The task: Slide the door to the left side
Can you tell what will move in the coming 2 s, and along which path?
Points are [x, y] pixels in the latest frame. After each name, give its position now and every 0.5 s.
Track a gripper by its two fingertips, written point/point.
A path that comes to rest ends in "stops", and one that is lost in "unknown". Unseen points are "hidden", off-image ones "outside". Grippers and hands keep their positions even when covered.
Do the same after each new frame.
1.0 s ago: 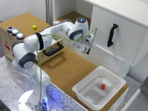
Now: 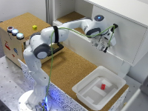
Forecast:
gripper: [111, 45]/[104, 41] [114, 43]/[107, 38] [114, 41]/[107, 36] [114, 40]/[106, 36] [111, 39]/[108, 37]

